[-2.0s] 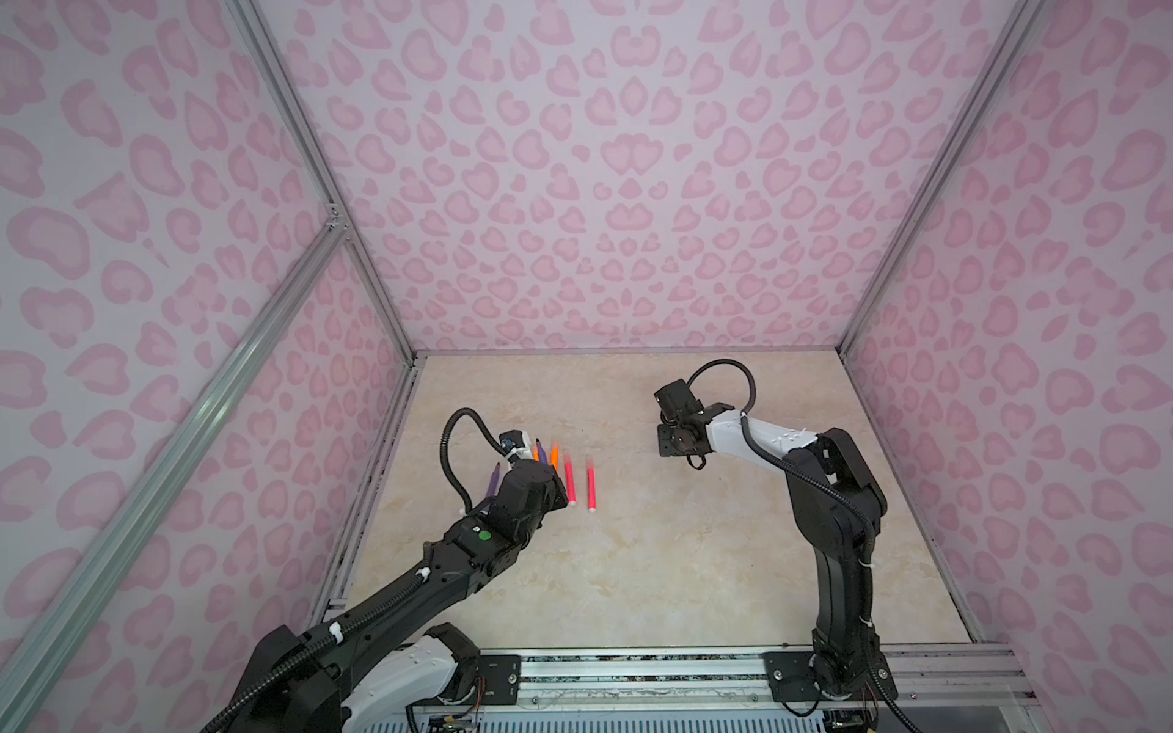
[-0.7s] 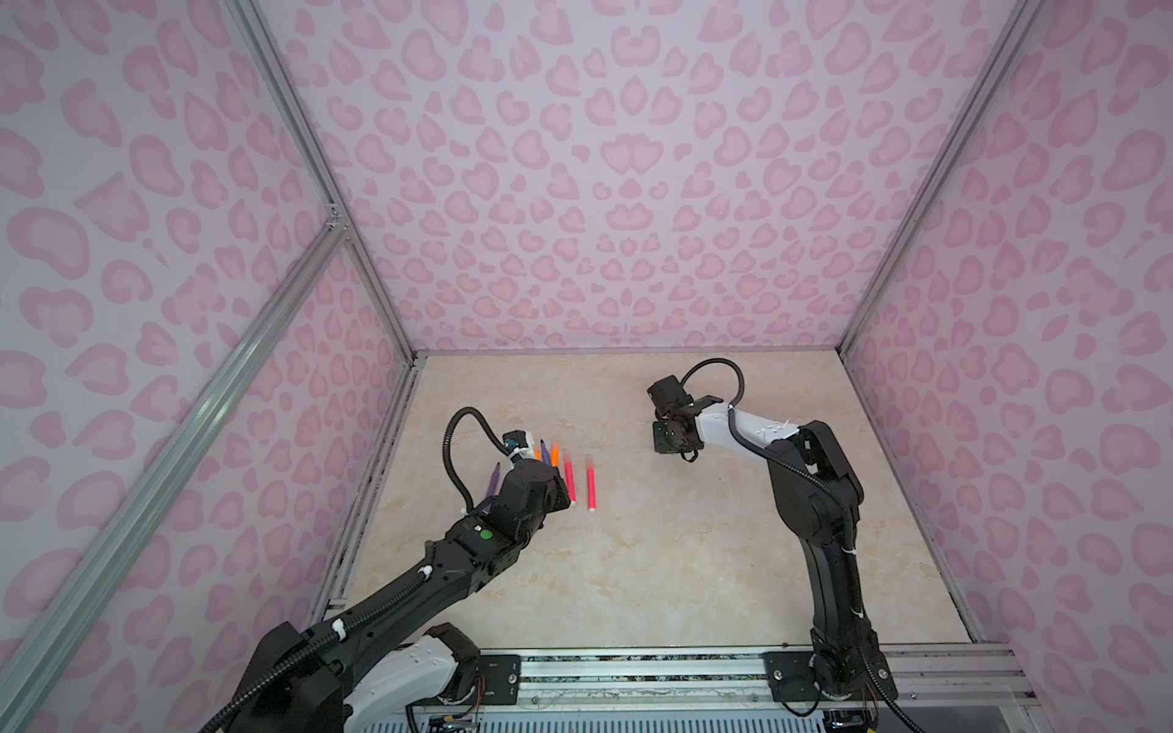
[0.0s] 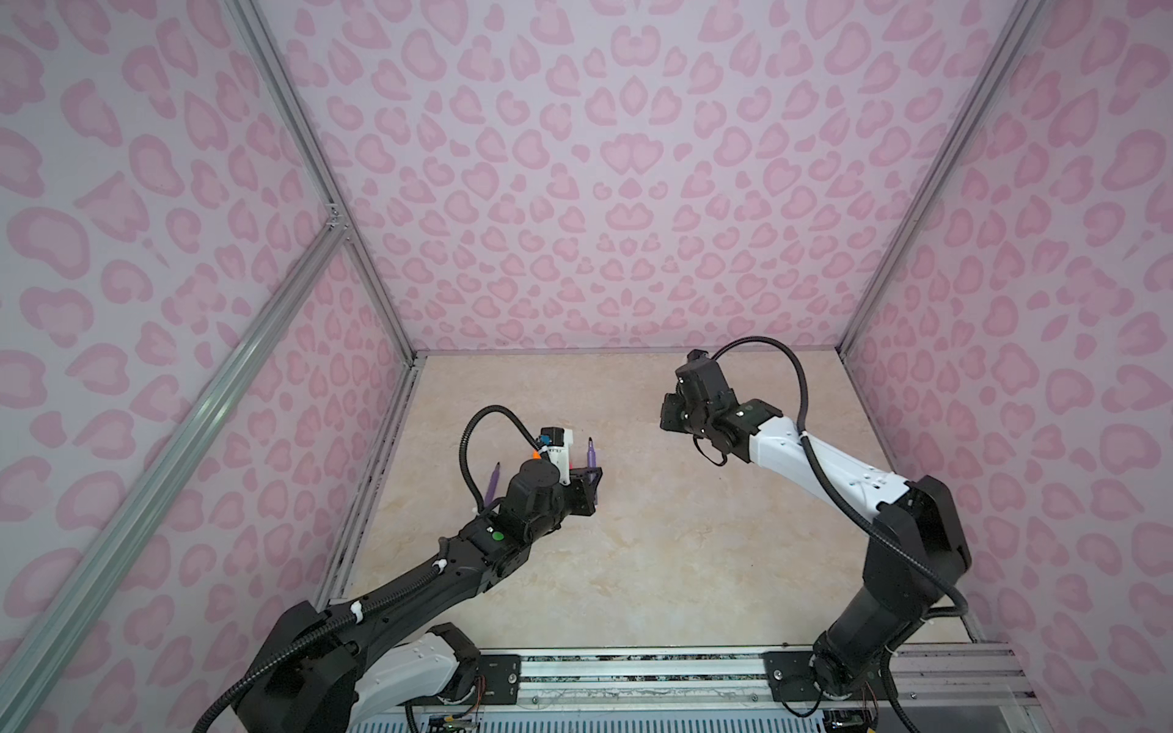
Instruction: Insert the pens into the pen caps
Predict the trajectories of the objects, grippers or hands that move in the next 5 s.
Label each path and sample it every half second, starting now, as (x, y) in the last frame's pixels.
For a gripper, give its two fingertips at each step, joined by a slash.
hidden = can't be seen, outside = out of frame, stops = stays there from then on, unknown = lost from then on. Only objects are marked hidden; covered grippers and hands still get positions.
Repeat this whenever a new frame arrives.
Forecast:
purple pen: (590, 465) (619, 482) (612, 480) (610, 480) (609, 482) (612, 487) (616, 495) (616, 493) (607, 478) stops
robot's left gripper: (597, 472)/(602, 472) (623, 477)/(627, 479) (618, 472)/(622, 474) (615, 471)/(620, 472) (612, 473)/(617, 474) (615, 481)/(620, 483) (621, 485)/(625, 487) (622, 484)/(626, 486) (613, 474)/(618, 475) stops
robot's right gripper: (666, 408)/(671, 409) (615, 411)/(620, 411) (612, 413)/(617, 413) (610, 417)/(615, 417) (608, 431)/(613, 431) (614, 444)/(619, 444) (619, 447)/(623, 447) (618, 447)/(622, 446) (603, 424)/(627, 419) (590, 422)/(605, 421) (595, 425)/(596, 425)

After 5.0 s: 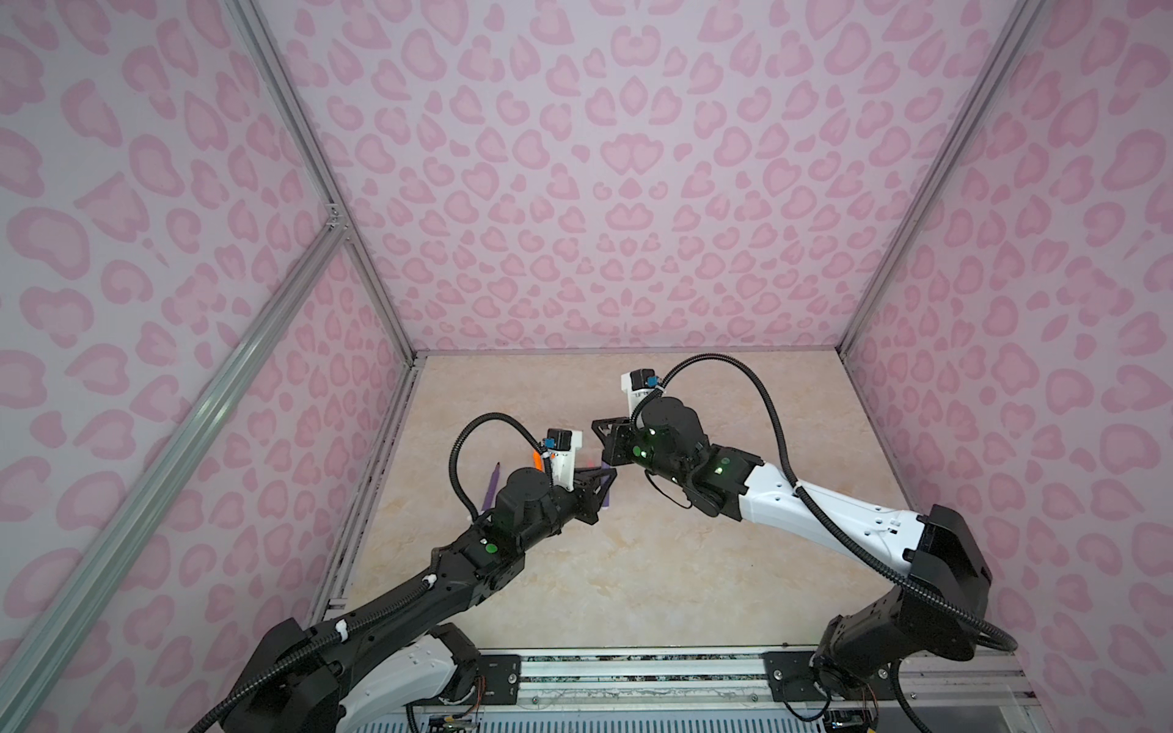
purple pen: (605, 476) (609, 491) (614, 509) (611, 506) (606, 486) (614, 486) stops
robot's left gripper: (610, 471)/(615, 472) (612, 482)/(616, 483) (618, 499)/(622, 500) (618, 492)/(621, 494) (604, 474)/(609, 473) (617, 489)/(621, 489) (614, 490)/(630, 490) (587, 473)/(617, 475) (483, 486)/(516, 468) (474, 509)/(498, 496) (481, 498)/(499, 490)
robot's right gripper: (595, 425)/(596, 425) (597, 440)/(601, 440) (606, 460)/(610, 459) (616, 455)/(625, 456) (676, 449)/(710, 456) (657, 448)/(689, 454) (657, 447)/(691, 452) (664, 447)/(698, 453) (653, 447)/(687, 451) (648, 449)/(683, 451) (659, 452)/(694, 455)

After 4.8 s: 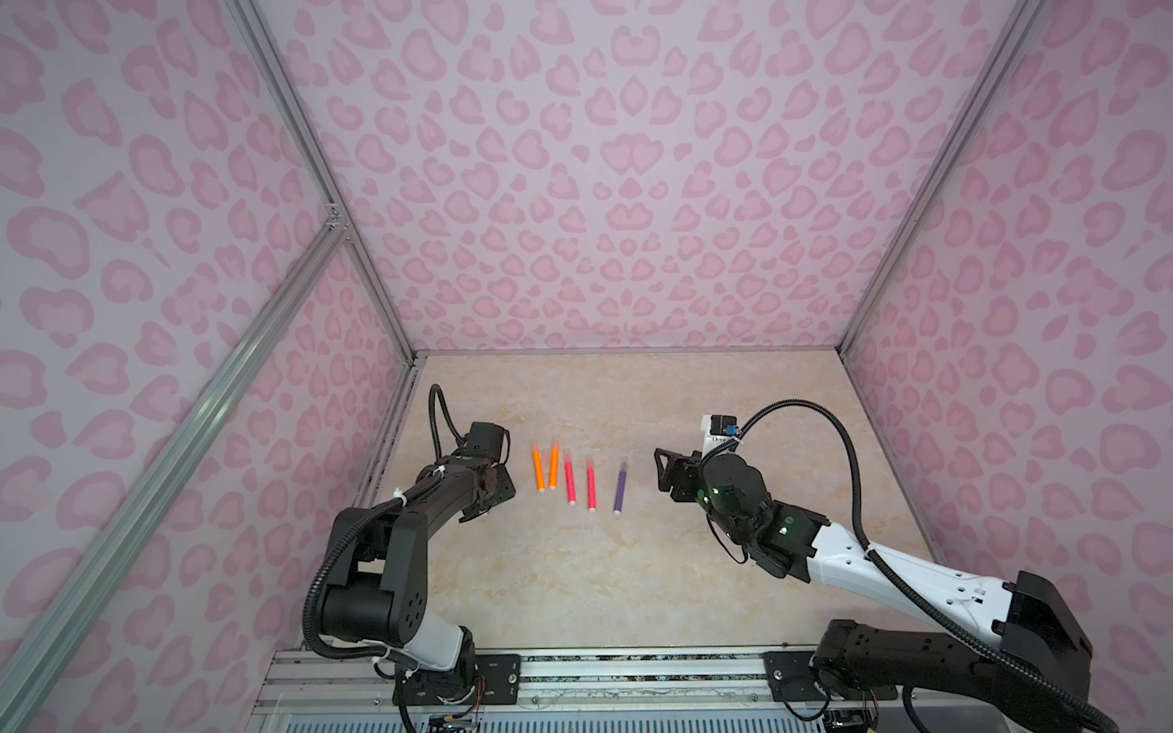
purple pen: hidden (491, 487) (494, 487) (495, 487) (512, 476) (534, 461) (555, 466) (575, 476) (578, 479) (570, 473) hidden
robot's left gripper: (480, 500)/(501, 491) (483, 499)/(499, 492) (489, 492)/(495, 490) (483, 492)/(497, 487) (490, 487)/(491, 486) (517, 460)/(521, 459) (576, 471)/(580, 473) (584, 476)/(587, 478) (581, 472)/(590, 478) (584, 475)/(585, 476) (490, 460)/(495, 459)
robot's right gripper: (657, 452)/(691, 454) (659, 451)/(694, 453) (655, 452)/(689, 454) (652, 452)/(686, 453) (650, 452)/(684, 454) (601, 461)/(631, 459) (582, 467)/(605, 464) (570, 458)/(587, 456) (578, 457)/(581, 456) (573, 460)/(576, 459) (589, 446)/(604, 445)

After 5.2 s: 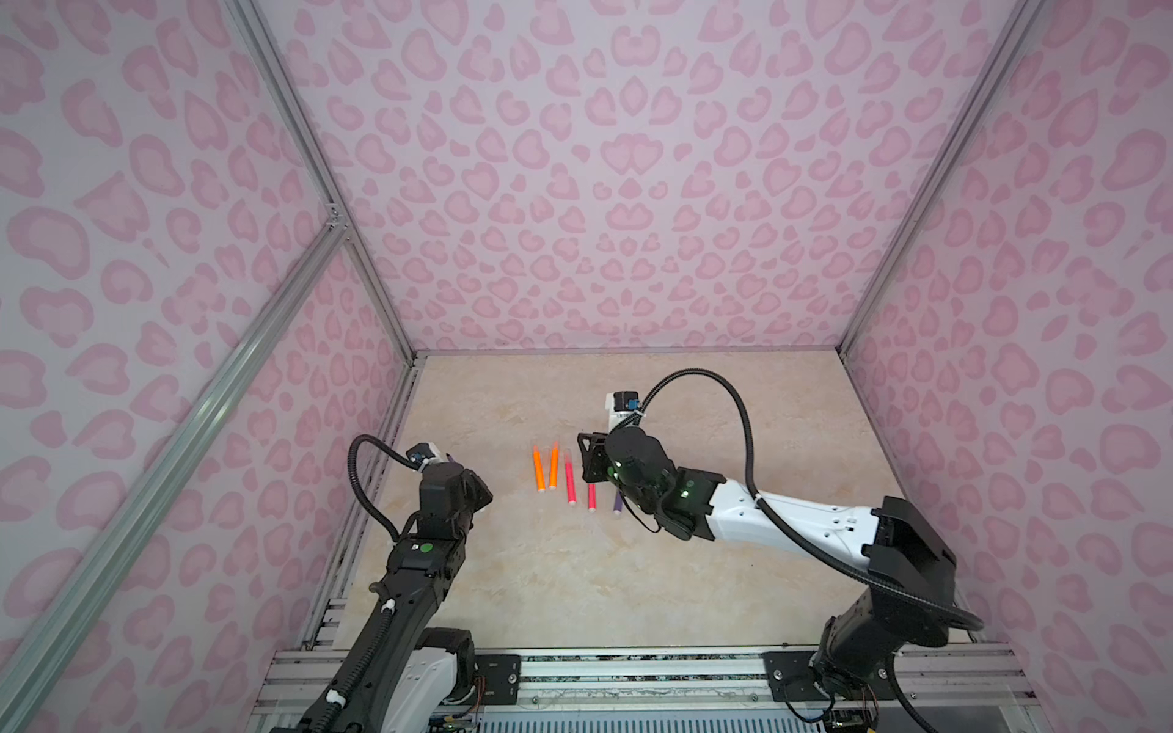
purple pen: hidden (458, 480) (458, 480) (458, 480) (458, 480) (459, 480) (463, 479) (475, 475) (513, 476) (567, 480) (584, 480)
robot's left gripper: (463, 477)/(468, 474) (460, 480)/(465, 477) (461, 479)/(465, 476) (462, 479)/(467, 476) (463, 479)/(467, 476) (464, 479)/(468, 476) (464, 479)/(469, 476) (471, 473)/(475, 471) (543, 466)/(548, 466) (601, 481)/(605, 484) (591, 473)/(595, 475)
robot's right gripper: (579, 436)/(592, 435) (541, 438)/(551, 436) (540, 450)/(548, 449) (543, 452)/(552, 450) (543, 452)/(554, 450) (547, 453)/(558, 450) (548, 451)/(555, 449) (543, 430)/(548, 429) (575, 407)/(581, 406) (616, 404)/(621, 404) (597, 408)/(602, 409)

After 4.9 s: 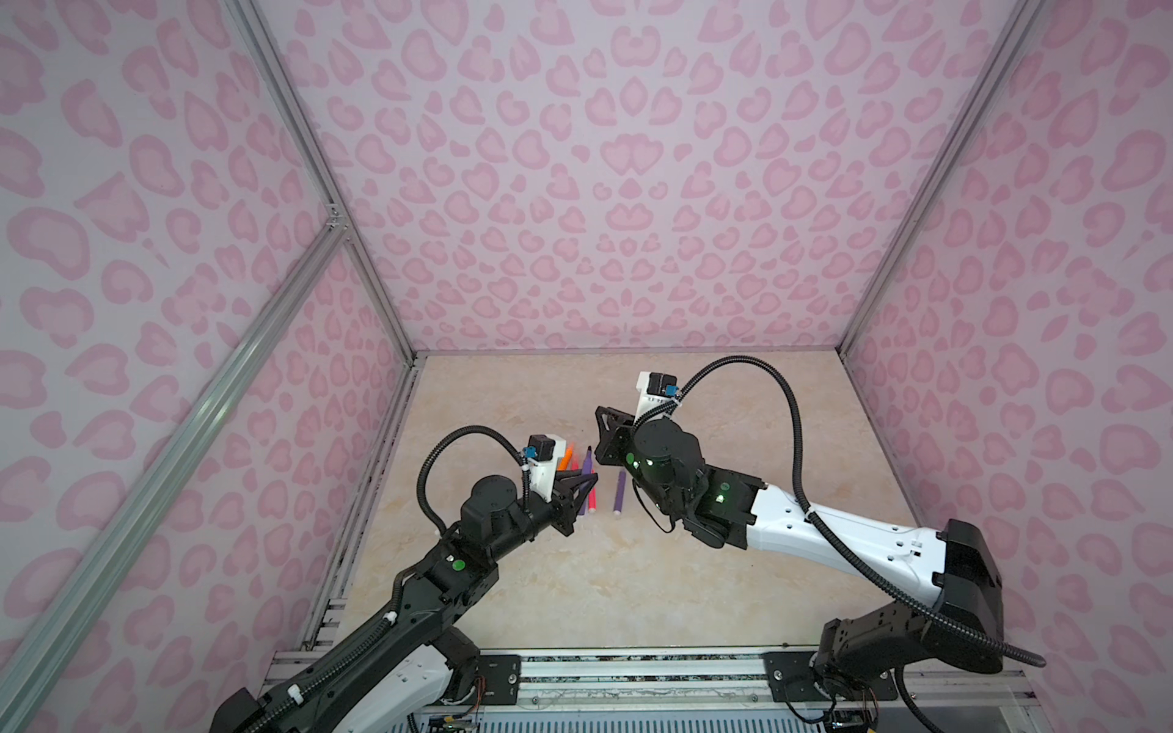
robot's right gripper: (600, 408)/(605, 409) (589, 413)/(594, 414) (577, 418)/(582, 419) (581, 415)/(586, 416) (575, 423)/(580, 423) (576, 428)/(581, 428) (579, 441)/(583, 440) (574, 441)/(582, 440) (562, 419)/(585, 418) (553, 423)/(564, 423) (557, 427)/(563, 426)

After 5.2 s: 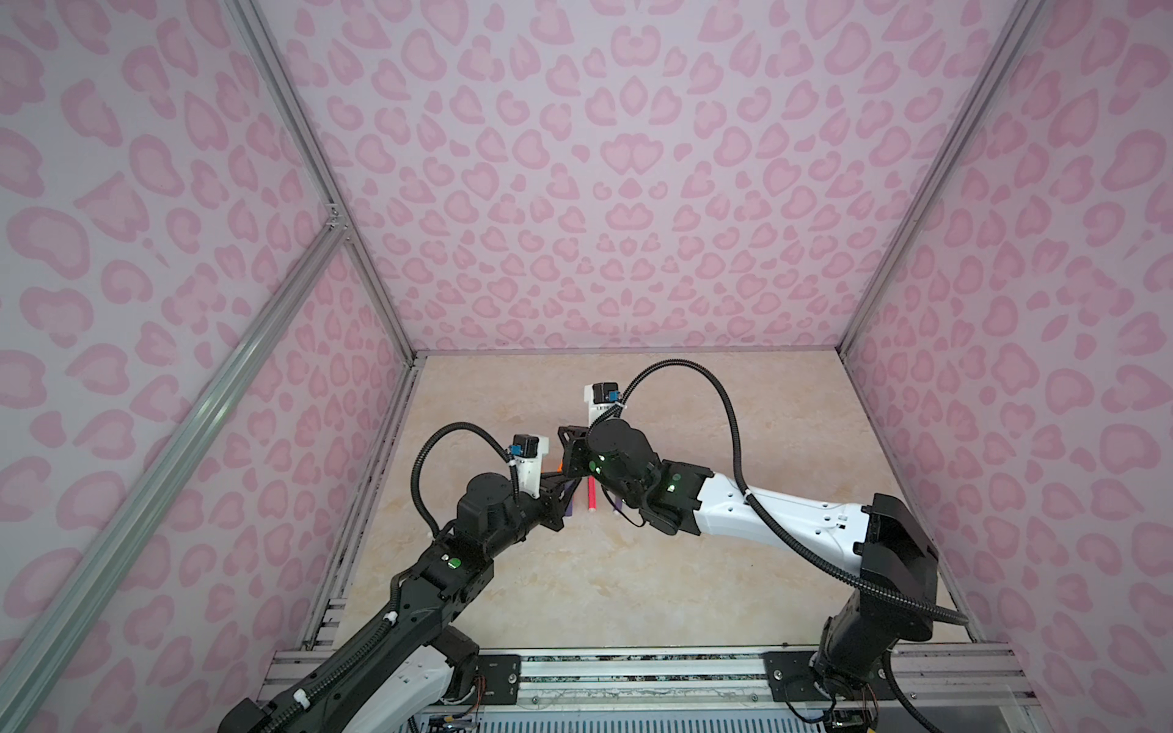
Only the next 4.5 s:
purple pen: (568, 484) (572, 501) (575, 514) (579, 495) (593, 465) (606, 478) stops
clear pen cap: hidden hidden hidden hidden (581, 434) hidden hidden hidden hidden (612, 454)
robot's left gripper: (574, 473)/(578, 474) (578, 487)/(582, 489) (579, 501)/(583, 503) (562, 472)/(566, 473) (596, 463)/(601, 463) (608, 479)/(613, 479) (600, 474)/(628, 472) (497, 440)/(542, 429) (416, 488)/(456, 472) (435, 465)/(480, 454)
robot's right gripper: (559, 432)/(564, 432) (566, 449)/(570, 449) (566, 466)/(571, 466) (581, 471)/(607, 471) (715, 442)/(748, 454) (756, 467)/(795, 479) (756, 444)/(809, 453) (785, 439)/(834, 446) (776, 471)/(825, 476) (781, 443)/(829, 451)

